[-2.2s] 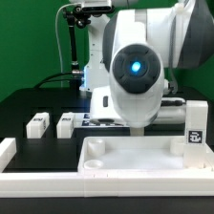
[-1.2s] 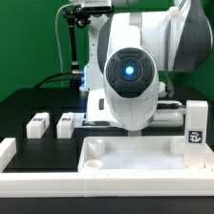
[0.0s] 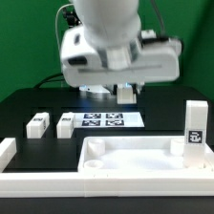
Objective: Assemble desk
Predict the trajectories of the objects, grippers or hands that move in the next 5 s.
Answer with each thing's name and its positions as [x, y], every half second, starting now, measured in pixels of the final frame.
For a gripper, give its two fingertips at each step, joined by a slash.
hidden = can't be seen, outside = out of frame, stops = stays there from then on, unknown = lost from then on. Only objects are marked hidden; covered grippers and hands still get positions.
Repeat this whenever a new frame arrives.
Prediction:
white desk leg: [126, 93] [115, 95] [104, 98] [89, 102] [87, 113] [91, 123] [93, 129] [93, 134] [91, 133] stops
gripper: [119, 96]/[134, 95] [103, 86]/[120, 83] [92, 75]/[111, 73] [82, 76]/[101, 75] [75, 84]/[95, 85] [85, 101]/[104, 102] [84, 110]/[103, 111] [77, 110]/[110, 111] [73, 110]/[115, 112] [70, 109]/[112, 109] [71, 116]/[113, 113]

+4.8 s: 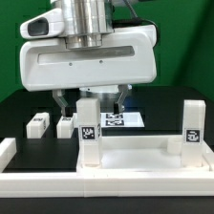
white desk leg: [90, 133] [90, 133] [92, 133] [94, 133] stops
gripper: [72, 116]/[113, 114] [75, 116]/[109, 114] [84, 116]/[100, 116] [95, 115]/[98, 118] [93, 115]/[102, 119] [84, 118]/[114, 118] [76, 115]/[118, 110] [83, 113]/[100, 113] [92, 111]/[96, 115] [86, 115]/[106, 118] [75, 118]/[111, 116]

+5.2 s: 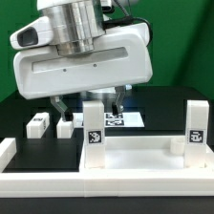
gripper: [73, 120]/[113, 114] [81, 118]/[104, 116] [90, 116]/[101, 118] [106, 116]/[105, 121] [91, 117]/[109, 119] [79, 120]/[117, 119] [80, 123]/[109, 121] [84, 121]/[98, 123] [91, 118]/[93, 122] [89, 118]/[99, 124] [80, 122]/[109, 124]

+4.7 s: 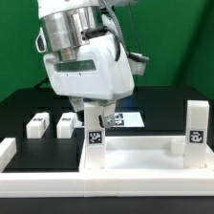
white desk leg: [95, 135] [95, 135] [93, 135] [89, 132] stops
white desk leg: [197, 134] [197, 134] [195, 133] [190, 133] [187, 134] stops
white desk top: [146, 159] [146, 159] [145, 158] [141, 156] [138, 156] stops
gripper: [85, 121]/[106, 126] [72, 120]/[112, 117] [77, 121]/[103, 119] [72, 116]/[86, 119] [72, 117]/[87, 122] [78, 91]/[103, 96] [88, 87]/[112, 93] [109, 89]/[119, 95] [123, 95]/[124, 103] [132, 104]/[131, 114] [135, 122]/[135, 134]

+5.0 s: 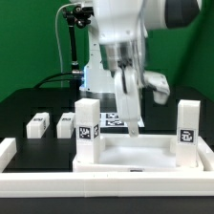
white desk leg: [88, 131] [88, 132] [89, 134] [93, 135] [93, 135] [104, 135] [132, 132] [167, 128] [177, 123] [178, 116] [165, 111]
white desk leg: [188, 134] [189, 134] [191, 134] [194, 134] [188, 128] [180, 120] [172, 114] [161, 109] [147, 107] [124, 106] [92, 108]
white desk top: [139, 156] [140, 157] [142, 158] [144, 158] [136, 155] [129, 151] [133, 149] [140, 147] [139, 145] [131, 143] [117, 145]
gripper: [135, 122]/[135, 134] [140, 133]/[140, 147] [140, 139]/[140, 141] [140, 139]/[140, 141] [128, 135]/[128, 136] [113, 135]/[115, 136] [102, 136]/[105, 136] [100, 137]/[103, 137] [98, 140]/[101, 140] [92, 140]/[95, 139] [102, 148]/[103, 147]

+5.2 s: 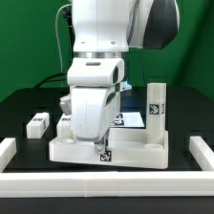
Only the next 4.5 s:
white desk leg: [156, 110] [168, 114] [178, 117] [180, 118] [181, 120] stops
white desk leg: [77, 110] [86, 116] [95, 118] [96, 119] [96, 122] stops
white desk top: [111, 147] [127, 151] [140, 154] [144, 156] [146, 159] stops
gripper: [101, 152]/[102, 150] [114, 153]/[115, 152] [134, 162]/[134, 161] [141, 165]/[141, 164] [140, 169]/[139, 165] [140, 173]/[137, 162] [124, 155]/[125, 145] [101, 122]/[113, 116] [36, 95]/[66, 92] [25, 95]/[64, 93]

